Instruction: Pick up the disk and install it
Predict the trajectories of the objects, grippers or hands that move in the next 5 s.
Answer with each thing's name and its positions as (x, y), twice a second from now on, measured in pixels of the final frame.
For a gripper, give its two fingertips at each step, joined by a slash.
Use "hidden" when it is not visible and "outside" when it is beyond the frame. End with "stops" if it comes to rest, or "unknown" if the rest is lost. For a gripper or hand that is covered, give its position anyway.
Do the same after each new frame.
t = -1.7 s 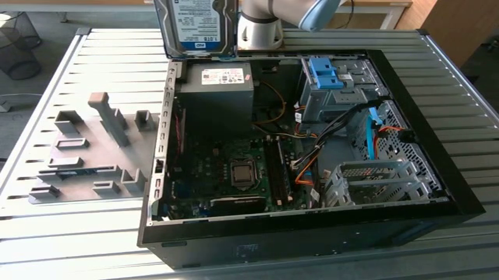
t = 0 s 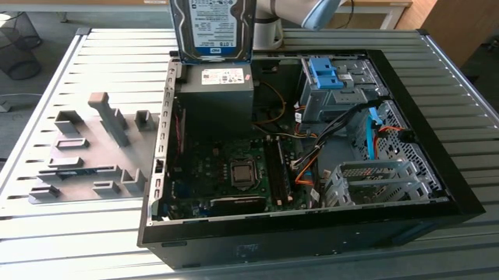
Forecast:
hard disk in blue caddy: (213, 16) (221, 16) (230, 16) (238, 17) (245, 17) (245, 17) (245, 17) (246, 19) (248, 22) (254, 24) (261, 25)

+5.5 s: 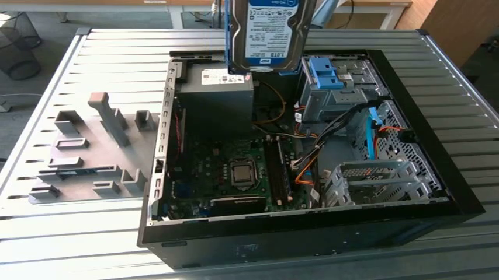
hard disk in blue caddy: (269, 26) (272, 29) (276, 32) (279, 35) (281, 37) (281, 37) (283, 38) (285, 39) (288, 42) (292, 50) (298, 55)
gripper: outside outside outside outside/(259, 3) outside/(259, 4) outside/(259, 4) outside/(259, 4) outside/(263, 5) outside/(264, 10) (263, 6)/(266, 20) (266, 13)/(269, 28)

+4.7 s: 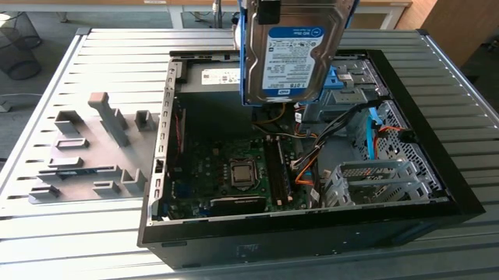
hard disk in blue caddy: (293, 53) (301, 56) (310, 60) (318, 64) (322, 71) (327, 77) (333, 81) (338, 82) (341, 86) (347, 91) (353, 97)
gripper: (264, 9)/(267, 24) (270, 15)/(273, 30) (283, 18)/(287, 33) (289, 22)/(293, 37) (293, 31)/(297, 46) (296, 39)/(301, 55) (304, 43)/(309, 60) (306, 43)/(312, 60) (309, 47)/(315, 65) (313, 55)/(319, 73) (323, 61)/(329, 79)

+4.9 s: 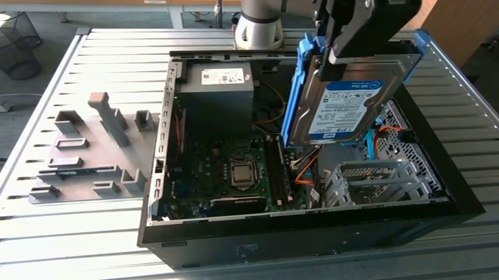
hard disk in blue caddy: (352, 96) (358, 101) (364, 105) (369, 109) (375, 113) (381, 117) (387, 121) (392, 124) (401, 126) (405, 127) (409, 128)
gripper: (320, 60)/(327, 78) (332, 65)/(339, 83) (337, 71)/(345, 89) (340, 76)/(348, 95) (348, 79)/(356, 98) (355, 84)/(363, 104) (361, 89)/(370, 109) (369, 92)/(379, 112) (380, 94)/(390, 113) (384, 95)/(394, 115) (388, 97)/(398, 116)

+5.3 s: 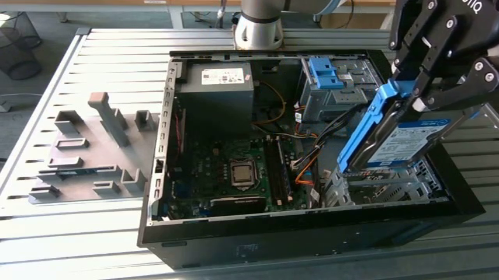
hard disk in blue caddy: (412, 128) (413, 129) (415, 130) (416, 131) (415, 133) (413, 135) (412, 136) (411, 137) (410, 138) stops
gripper: (391, 98)/(402, 117) (394, 100)/(404, 119) (397, 101)/(408, 120) (398, 102)/(409, 121) (397, 105)/(407, 123) (396, 107)/(405, 125) (395, 108)/(405, 127) (395, 109)/(404, 128) (394, 111)/(403, 129) (392, 113)/(402, 131) (391, 114)/(400, 133)

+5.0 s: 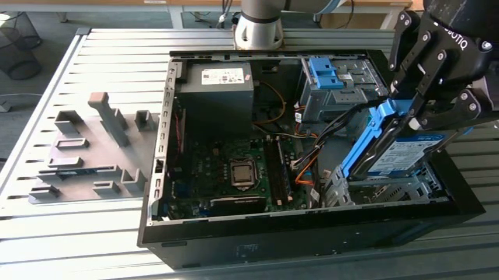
hard disk in blue caddy: (407, 141) (407, 141) (392, 157) (368, 185) stops
gripper: (391, 114)/(400, 133) (391, 114)/(400, 133) (391, 114)/(400, 133) (388, 114)/(400, 138) (385, 120)/(395, 142) (384, 130)/(389, 141) (383, 139)/(383, 140) (382, 140)/(382, 140) (379, 142)/(379, 143) (376, 147)/(376, 147) (373, 150)/(374, 151)

